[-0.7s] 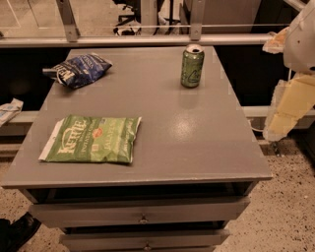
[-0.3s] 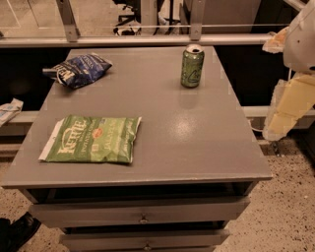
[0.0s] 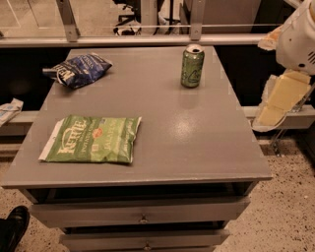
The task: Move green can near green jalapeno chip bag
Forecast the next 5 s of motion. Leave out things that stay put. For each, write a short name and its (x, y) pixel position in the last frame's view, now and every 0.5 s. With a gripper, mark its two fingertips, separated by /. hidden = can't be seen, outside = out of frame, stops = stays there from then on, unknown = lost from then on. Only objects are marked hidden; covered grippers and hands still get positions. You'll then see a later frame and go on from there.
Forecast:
green can: (192, 66) (192, 66) (192, 66) (192, 66) (192, 66) (192, 66) (186, 67) (180, 73) (173, 79) (170, 97) (167, 112)
robot gripper: (258, 127)/(259, 44) (233, 104)/(250, 42) (212, 89)/(237, 41) (196, 81)/(223, 42) (187, 79)/(214, 44) (182, 74)/(200, 53) (176, 71)/(182, 62) (170, 78)/(176, 67) (163, 86)/(170, 72) (161, 105)/(168, 89) (158, 120)/(165, 103)

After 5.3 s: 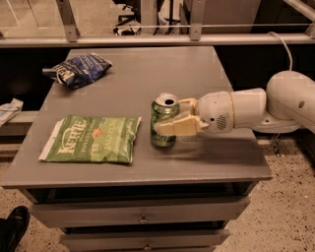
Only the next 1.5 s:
robot gripper: (156, 128)/(163, 112) (155, 135)/(163, 111) (164, 142)/(169, 104) (174, 146)/(176, 96)

